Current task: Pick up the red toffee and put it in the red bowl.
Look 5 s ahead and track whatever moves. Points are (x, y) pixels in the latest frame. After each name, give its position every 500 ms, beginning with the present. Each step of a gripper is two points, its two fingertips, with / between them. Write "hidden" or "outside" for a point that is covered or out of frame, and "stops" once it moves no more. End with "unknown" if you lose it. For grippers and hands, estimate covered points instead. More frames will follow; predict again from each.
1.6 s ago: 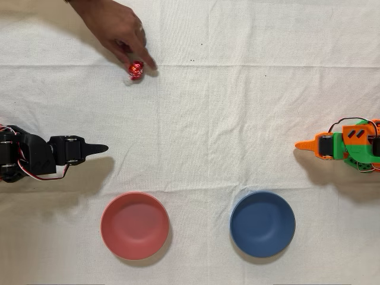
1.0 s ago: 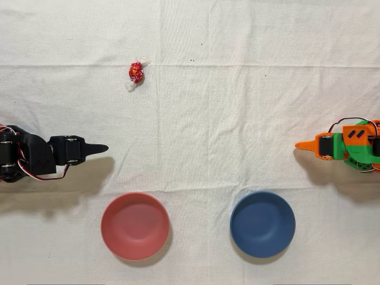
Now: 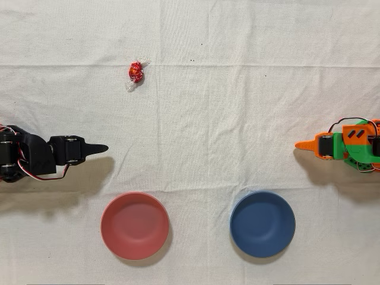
gripper: (106, 148)/(106, 148) (106, 148)/(106, 148) (106, 148)/(106, 148) (105, 149)/(105, 149) (107, 133)/(107, 132) (103, 96)/(106, 92) (108, 84)/(121, 67) (113, 77)/(126, 58) (119, 75)/(132, 57) (122, 78)/(136, 60) (127, 76)/(140, 59)

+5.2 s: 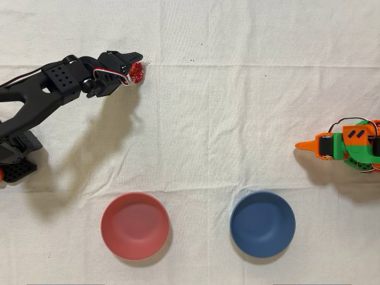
red wrapped toffee: (137, 72) (137, 72) (139, 73) (141, 74) (137, 83) (131, 97) (123, 111) (129, 131) (138, 153) (149, 185) (151, 217)
gripper: (128, 75)/(142, 58) (131, 76)/(145, 59) (136, 79)/(148, 62) (137, 80)/(143, 72) (135, 82)/(140, 75) (128, 96)/(134, 90) (122, 110)/(128, 103) (126, 128)/(132, 122) (139, 150)/(146, 145) (147, 182)/(155, 179) (153, 223)/(162, 223)

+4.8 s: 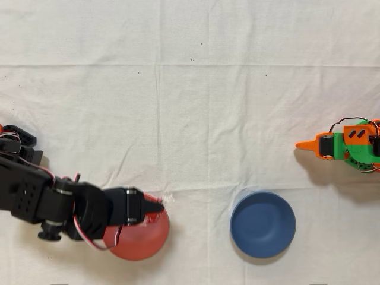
red wrapped toffee: (153, 211) (148, 227) (144, 243) (143, 249) (148, 239) (152, 229) stops
gripper: (152, 209)/(161, 208) (147, 239)/(156, 240) (143, 247)/(152, 249) (138, 254)/(147, 256) (131, 246)/(150, 250) (126, 259)/(155, 267) (135, 241)/(163, 247) (133, 186)/(154, 184) (117, 150)/(127, 148) (110, 147)/(110, 147) (108, 147)/(108, 147)

